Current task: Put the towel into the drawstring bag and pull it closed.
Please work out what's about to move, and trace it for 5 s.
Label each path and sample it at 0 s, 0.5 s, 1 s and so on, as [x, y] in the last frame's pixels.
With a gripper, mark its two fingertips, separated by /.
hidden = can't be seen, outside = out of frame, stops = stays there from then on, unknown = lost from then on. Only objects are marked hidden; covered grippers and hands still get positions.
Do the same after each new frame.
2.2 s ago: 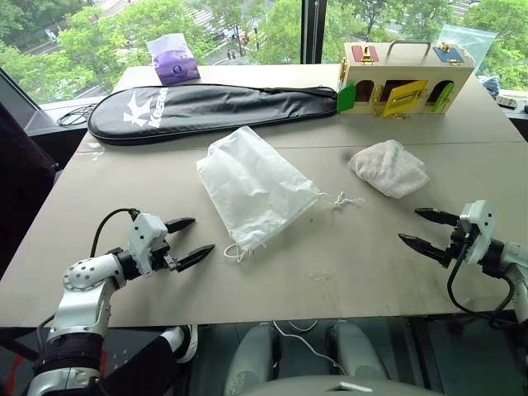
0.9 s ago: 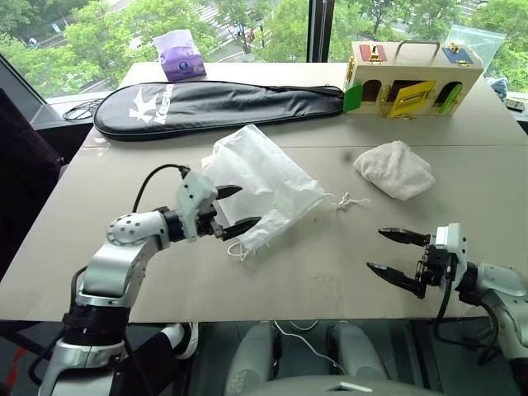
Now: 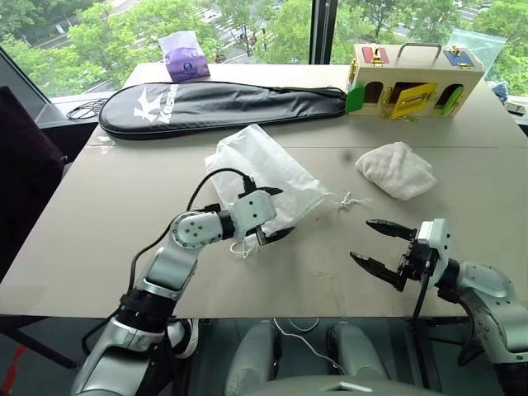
white drawstring bag: [262, 186] [262, 186] [264, 188] [265, 189] [265, 189] [262, 188] [257, 175] [251, 160] [251, 145] [251, 139] [253, 140]
off-white towel: [395, 170] [395, 170] [395, 170] [395, 170] [395, 170] [395, 170] [395, 170] [395, 170] [394, 168] [393, 163] [406, 156]
left gripper: [283, 191]/[295, 227] [288, 208]/[292, 220] [286, 206]/[294, 226] [289, 206]/[297, 229] [292, 211]/[299, 235] [293, 220]/[296, 227] [280, 193]/[282, 196] [263, 157]/[266, 160] [261, 125]/[263, 128] [262, 113]/[263, 115] [256, 115]/[257, 117]
right gripper: [365, 222]/[350, 253] [370, 220]/[353, 251] [372, 220]/[355, 250] [373, 220]/[357, 249] [375, 220]/[358, 250] [376, 222]/[359, 251] [382, 207]/[362, 233] [390, 189]/[365, 210] [406, 164]/[379, 182] [399, 158]/[376, 177] [411, 142]/[390, 160]

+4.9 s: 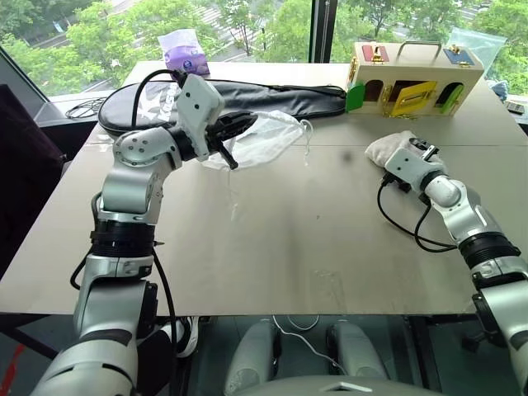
white drawstring bag: [253, 140] [253, 141] [258, 144] [263, 147] [268, 149] [268, 145] [251, 129] [258, 129] [288, 122] [270, 135] [282, 147]
off-white towel: [404, 157] [414, 153] [380, 150] [336, 147] [301, 155] [290, 169] [293, 159] [292, 158] [311, 145] [298, 141] [297, 152]
left gripper: [256, 115]/[257, 117] [255, 115]/[257, 117] [264, 117]/[265, 119] [275, 119]/[276, 122] [281, 119]/[283, 123] [283, 121]/[285, 123] [298, 142]/[300, 145] [310, 147]/[312, 149] [314, 149]/[316, 152] [320, 149]/[321, 151] [317, 138]/[318, 140]
right gripper: [410, 142]/[388, 161] [415, 144]/[397, 157] [385, 147]/[375, 158] [352, 146]/[344, 162] [322, 159]/[316, 176] [308, 172]/[303, 183] [312, 158]/[306, 162] [309, 162]/[304, 166] [337, 141]/[332, 146] [316, 153]/[309, 160] [310, 153]/[294, 161]

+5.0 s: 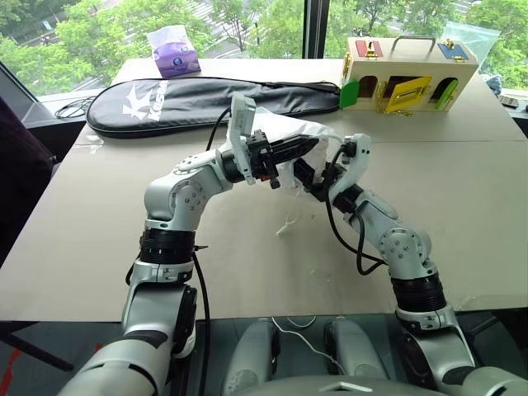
white drawstring bag: [282, 147] [289, 154] [294, 159] [296, 164] [299, 171] [299, 173] [298, 166] [300, 165] [301, 164] [301, 162] [318, 114]
off-white towel: [297, 152] [298, 156] [298, 159] [299, 165] [302, 175] [303, 181] hidden hidden hidden hidden [314, 112]
left gripper: [317, 138]/[318, 140] [311, 128]/[313, 131] [306, 120]/[308, 123] [305, 116]/[308, 121] [303, 114]/[310, 121] [287, 138]/[294, 146] [264, 205]/[270, 218] [282, 202]/[287, 218] [290, 192]/[294, 206] [289, 184]/[291, 187] [196, 101]/[200, 101]
right gripper: [310, 153]/[294, 161] [330, 162]/[307, 176] [349, 178]/[325, 198] [355, 166]/[340, 184] [365, 157]/[357, 166] [371, 149]/[368, 153] [375, 141]/[373, 145] [374, 140]/[372, 144] [374, 140]/[371, 144] [372, 139]/[369, 144] [450, 82]/[446, 83]

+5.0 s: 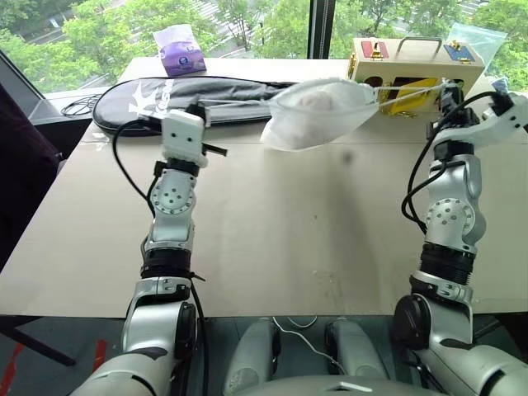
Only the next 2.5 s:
white drawstring bag: [318, 114] [319, 121] [314, 126] [312, 137] [312, 147] [310, 148]
left gripper: [196, 101]/[200, 101] [165, 117]/[168, 117] [149, 126]/[152, 126] [166, 128]/[173, 129] [215, 143]/[229, 154] [227, 175]/[242, 199]
right gripper: [450, 82]/[446, 83] [480, 102]/[475, 104] [498, 118]/[493, 119] [491, 127]/[484, 130] [454, 152]/[438, 165] [431, 196]/[408, 217]

